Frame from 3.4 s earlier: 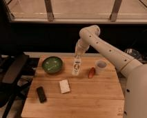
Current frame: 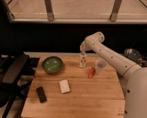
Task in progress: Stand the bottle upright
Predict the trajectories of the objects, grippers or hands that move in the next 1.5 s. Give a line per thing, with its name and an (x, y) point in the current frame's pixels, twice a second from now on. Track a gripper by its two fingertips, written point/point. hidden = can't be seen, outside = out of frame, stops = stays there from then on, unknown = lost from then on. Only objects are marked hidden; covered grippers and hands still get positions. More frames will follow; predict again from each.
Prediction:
robot's right gripper: (83, 51)/(82, 51) (83, 49)/(82, 49) (85, 49)/(80, 50) (88, 49)/(77, 51)

